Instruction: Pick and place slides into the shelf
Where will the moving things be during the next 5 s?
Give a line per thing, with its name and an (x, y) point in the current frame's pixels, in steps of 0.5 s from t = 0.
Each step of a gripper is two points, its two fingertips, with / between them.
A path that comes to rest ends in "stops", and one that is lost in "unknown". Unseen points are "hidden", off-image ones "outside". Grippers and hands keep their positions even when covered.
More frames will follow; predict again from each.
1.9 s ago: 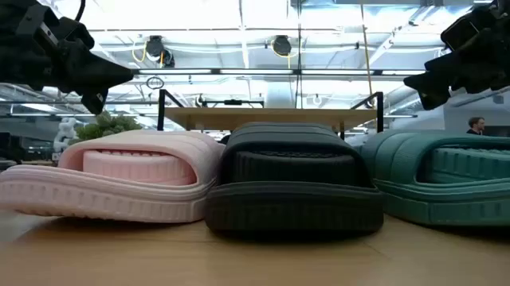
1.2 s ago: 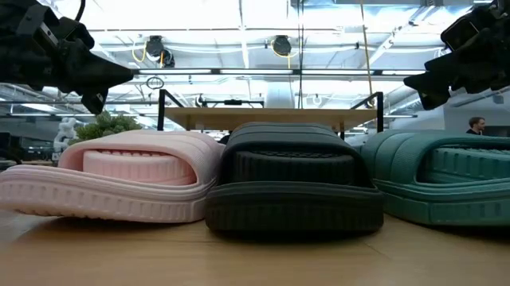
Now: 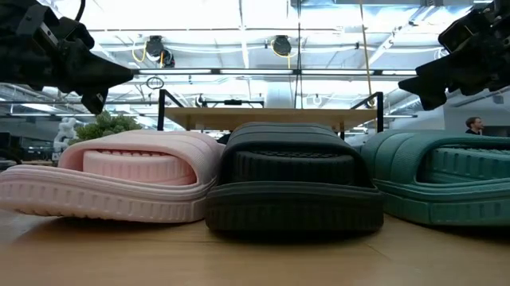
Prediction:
robot's left gripper: (133, 77)/(132, 76) (136, 80)/(136, 78) (137, 76)/(136, 74) (134, 36)/(134, 34) (98, 47)/(98, 45) (95, 56)/(95, 55) stops
robot's right gripper: (417, 74)/(402, 87) (412, 39)/(397, 58) (415, 9)/(399, 31) outside/(405, 11) (444, 79)/(442, 91) (435, 111)/(437, 133) (410, 121)/(413, 152) (391, 136)/(398, 160) (382, 139)/(389, 163) (376, 142)/(383, 168) (376, 145)/(382, 168)

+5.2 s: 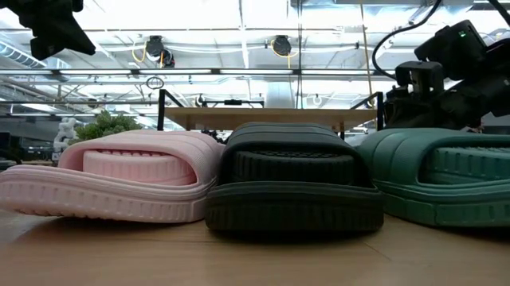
pair of green slides: (445, 175) (443, 173) (442, 171) (437, 136) (400, 58) (365, 4) (341, 14) (304, 34) (284, 49) (275, 72) (272, 81)
robot's left gripper: (93, 55)/(93, 53) (92, 54)/(92, 52) (91, 53)/(91, 52) (91, 53)/(91, 52) (99, 44)/(100, 42) (99, 44)/(99, 42) (105, 35)/(105, 33) stops
robot's right gripper: (374, 148)/(378, 162) (372, 147)/(374, 155) (373, 127)/(374, 135) (378, 101)/(379, 108) (370, 32)/(369, 39) outside outside (302, 17)/(302, 22) (289, 35)/(288, 39) (283, 54)/(282, 58) (279, 61)/(279, 65)

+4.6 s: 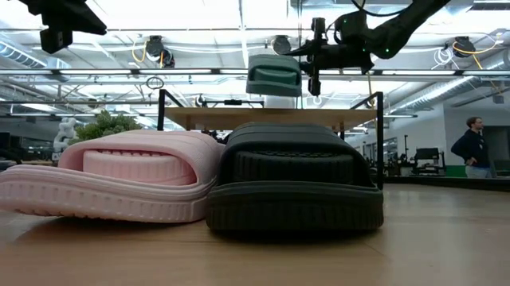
pair of green slides: (274, 76) (271, 83) (268, 89) (269, 92) stops
robot's right gripper: (283, 54)/(282, 58) (278, 62)/(278, 65) (277, 73)/(277, 76) (279, 79)/(279, 82) (276, 89)/(277, 93) (277, 94)/(278, 98) (277, 92)/(278, 97) (279, 93)/(280, 99) (279, 91)/(281, 103) (280, 93)/(283, 107) (281, 98)/(285, 111)

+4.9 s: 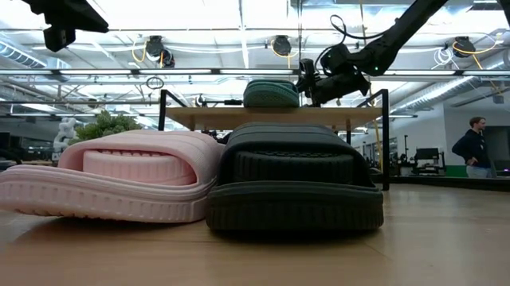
robot's left gripper: (107, 33)/(107, 30) (107, 33)/(107, 31) (107, 33)/(107, 31) (107, 33)/(107, 31) (108, 34)/(108, 32) (114, 45)/(114, 43) stops
robot's right gripper: (281, 97)/(285, 110) (282, 97)/(285, 109) (285, 97)/(289, 109) (304, 74)/(306, 86) outside outside (369, 29)/(365, 55) (345, 83)/(346, 104) (337, 97)/(341, 117) (329, 113)/(340, 145) (308, 127)/(321, 159)

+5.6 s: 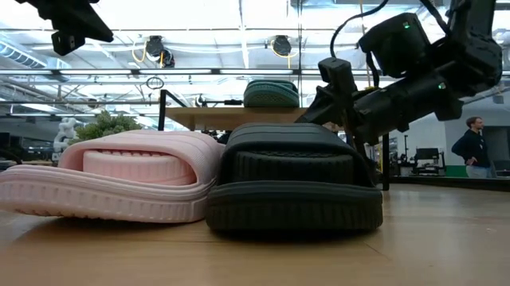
pair of black slides: (294, 180) (292, 177) (288, 173) (299, 176) (321, 144) (345, 104) (372, 58) (394, 14) (387, 7) (355, 2) (339, 17)
robot's left gripper: (111, 42)/(111, 40) (111, 42)/(111, 40) (111, 42)/(111, 40) (111, 42)/(111, 40) (111, 42)/(111, 40) (112, 41)/(112, 39) (112, 41)/(112, 39) (112, 40)/(112, 38) (121, 28)/(121, 25) stops
robot's right gripper: (285, 135)/(298, 167) (286, 138)/(294, 159) (287, 140)/(292, 152) (289, 125)/(291, 134) (306, 83)/(308, 92) (319, 51)/(320, 59) (336, 27)/(336, 35) (373, 0)/(372, 8) (377, 1)/(376, 9) outside (337, 5)/(336, 9)

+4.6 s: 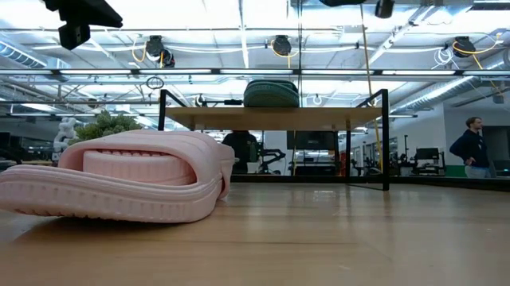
pair of black slides: (344, 1) (338, 21) (335, 44) (333, 68) (332, 83) (332, 87) (332, 90) (333, 91) stops
robot's right gripper: outside (335, 6)/(334, 11) (331, 40)/(330, 44) (330, 58)/(329, 62) (326, 70)/(326, 74) (326, 76)/(326, 80) (325, 80)/(325, 84) (327, 84)/(327, 89) (327, 83)/(327, 89) (327, 82)/(327, 88) (325, 90)/(325, 95)

